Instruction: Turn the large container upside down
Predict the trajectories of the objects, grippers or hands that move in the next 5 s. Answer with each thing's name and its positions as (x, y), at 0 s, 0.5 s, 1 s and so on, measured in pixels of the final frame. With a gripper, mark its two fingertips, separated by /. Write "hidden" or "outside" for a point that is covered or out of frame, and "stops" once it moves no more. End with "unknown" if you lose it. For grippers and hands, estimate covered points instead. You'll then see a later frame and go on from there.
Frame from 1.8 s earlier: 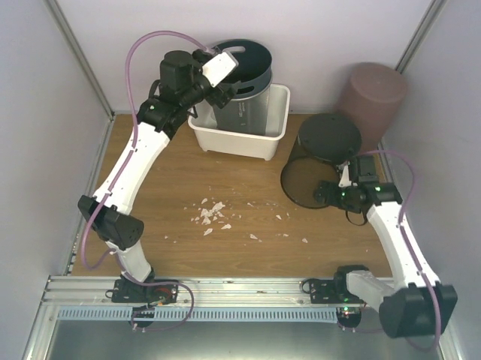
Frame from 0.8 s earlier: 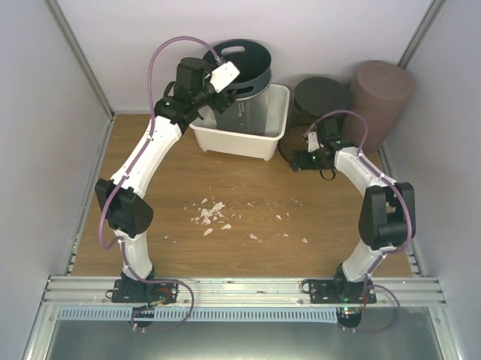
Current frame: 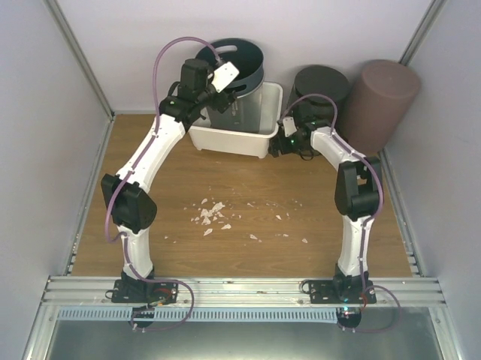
blue-gray plastic bin: (232, 88) (233, 88) (232, 88) (232, 88) (232, 88) (232, 88) (232, 87) (235, 88) (236, 75) (235, 59) (236, 52)
silver mesh bin: (233, 101) (234, 101) (234, 101) (234, 101) (234, 101) (233, 100) (233, 99) (237, 101) (240, 104) stops
robot's left gripper: (210, 69)/(233, 92) (209, 63)/(227, 90) (215, 76)/(228, 101) (219, 67)/(234, 92) (224, 63)/(237, 87) (224, 63)/(233, 83) (226, 60)/(232, 74) (228, 56)/(233, 69) (222, 41)/(229, 54) (217, 27)/(226, 39) (217, 21)/(224, 30)
robot's right gripper: (270, 150)/(291, 146) (285, 119)/(313, 112) (293, 136)/(322, 130) (293, 150)/(320, 145) (293, 155)/(320, 150) (291, 159)/(318, 154) (290, 161)/(316, 156) (290, 163)/(316, 158) (285, 161)/(310, 156) stops

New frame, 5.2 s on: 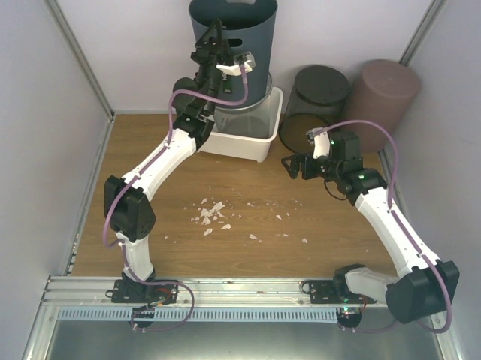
blue-gray plastic bin: (237, 50) (238, 51) (237, 51) (250, 74) (271, 152) (285, 203) (303, 197) (324, 194) (338, 206) (351, 201) (362, 193)
robot's left gripper: (218, 20)/(223, 27) (210, 11)/(214, 14) outside/(197, 0) (195, 13)/(202, 16) (227, 85)/(232, 89) (261, 148)/(264, 152) (280, 179)/(283, 181) (286, 196)/(290, 196) (293, 207)/(296, 208) (292, 202)/(308, 204) (288, 195)/(307, 199)
robot's right gripper: (283, 161)/(307, 156) (284, 162)/(309, 157) (289, 157)/(315, 152) (331, 133)/(366, 129) (378, 138)/(417, 146) (389, 143)/(429, 155) (373, 144)/(414, 154) (383, 142)/(426, 153) (355, 153)/(394, 159) (328, 168)/(361, 170) (315, 184)/(343, 185)

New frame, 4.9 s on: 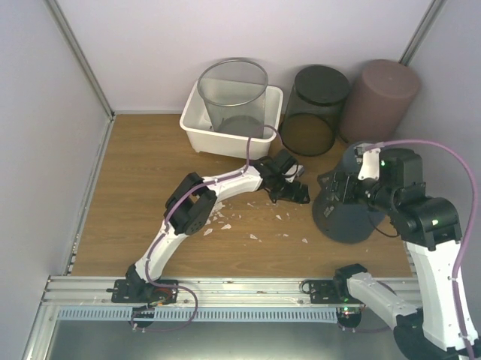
blue-gray plastic bin: (362, 193) (362, 195) (363, 194) (368, 180) (377, 169) (383, 163) (386, 157) stops
silver mesh bin: (236, 103) (236, 103) (236, 103) (236, 103) (236, 103) (236, 103) (236, 103) (236, 101) (232, 100) (227, 98) (227, 91)
robot's left gripper: (290, 198)/(309, 201) (280, 157)/(300, 167) (252, 95)/(278, 124) (235, 82)/(255, 110) (227, 78)/(247, 104) (228, 78)/(248, 104) (227, 82)/(245, 106) (227, 89)/(239, 109) (226, 104)/(231, 120) (228, 118)/(229, 124) (226, 124)/(227, 126)
robot's right gripper: (319, 178)/(349, 179) (309, 203)/(336, 206) (317, 204)/(346, 214) (323, 186)/(353, 199) (351, 178)/(380, 193) (360, 165)/(389, 179) (378, 174)/(407, 190) (383, 174)/(412, 191) (377, 175)/(406, 191) (374, 176)/(403, 191) (377, 169)/(407, 185)

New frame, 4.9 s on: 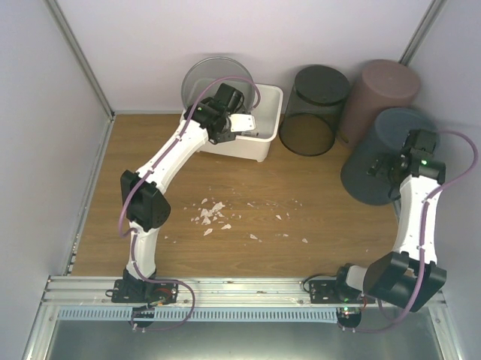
silver mesh bin: (225, 96) (236, 71) (257, 57) (290, 96) (313, 141) (320, 186) (330, 211) (343, 217) (345, 216) (344, 212) (342, 207)
robot's left gripper: (226, 125)/(226, 127) (239, 108)/(240, 111) (253, 93)/(255, 96) (273, 112)/(274, 114) (272, 143)/(272, 143) (280, 171)/(279, 171) (294, 195)/(294, 194) (309, 196)/(309, 194) (313, 195)/(312, 193) (309, 190)/(308, 189) (302, 186)/(302, 185)
robot's right gripper: (376, 171)/(406, 186) (380, 154)/(411, 169) (403, 117)/(442, 134) (398, 106)/(436, 120) (382, 113)/(415, 124) (369, 125)/(396, 137) (365, 133)/(392, 146) (365, 135)/(392, 149) (364, 139)/(391, 152) stops

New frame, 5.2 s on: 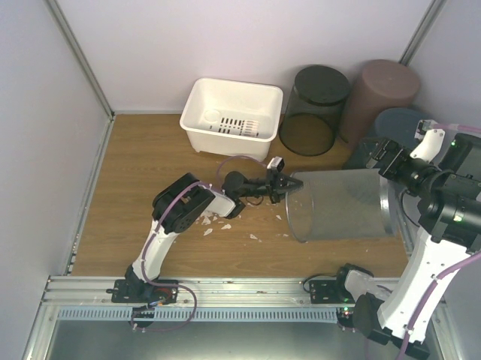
silver mesh bin: (342, 205) (340, 197) (338, 195) (330, 197) (311, 201) (306, 199) (311, 197) (314, 198) (317, 198) (318, 196) (320, 177)
robot's left gripper: (302, 186)/(301, 184) (300, 184)/(299, 181) (296, 190)/(296, 185) (285, 207)/(286, 196) (266, 216)/(268, 200) (263, 203)/(267, 193) (262, 201)/(272, 193) (270, 196)/(281, 189) (260, 174)/(270, 181) (287, 172)/(296, 180) (294, 154)/(305, 159)
robot's right gripper: (362, 141)/(390, 154) (360, 145)/(387, 159) (360, 147)/(387, 161) (359, 150)/(385, 164) (349, 169)/(374, 183) (342, 187)/(366, 202) (340, 193)/(365, 207) (334, 193)/(358, 204) (322, 209)/(341, 219) (320, 207)/(336, 218) (321, 181)/(336, 195)

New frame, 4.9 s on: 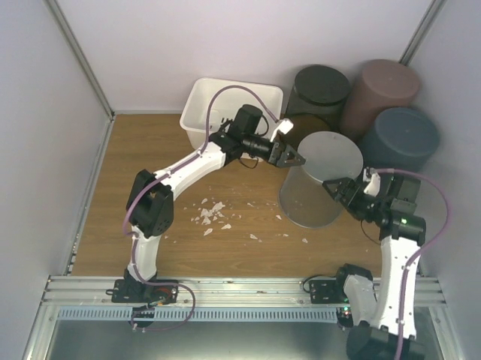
silver mesh bin: (321, 180) (310, 158) (318, 161) stops
white plastic basket: (232, 119) (232, 119) (232, 119) (232, 119) (232, 119) (232, 119) (232, 119) (231, 119) (230, 121) (229, 120) (213, 88)
robot's left gripper: (294, 157)/(305, 163) (285, 135)/(297, 139) (293, 142)/(304, 146) (263, 111)/(278, 134) (215, 125)/(218, 153) (222, 122)/(220, 148) (225, 131)/(224, 144) (221, 145)/(218, 155) (218, 151)/(218, 153) (218, 150)/(217, 153) (195, 112)/(196, 115)
robot's right gripper: (324, 183)/(339, 197) (298, 165)/(317, 176) (306, 164)/(328, 175) (311, 169)/(333, 178) (311, 178)/(333, 185) (310, 183)/(331, 191) (310, 187)/(331, 194) (310, 189)/(331, 196) (310, 189)/(332, 196) (311, 190)/(333, 197) (320, 180)/(343, 187)

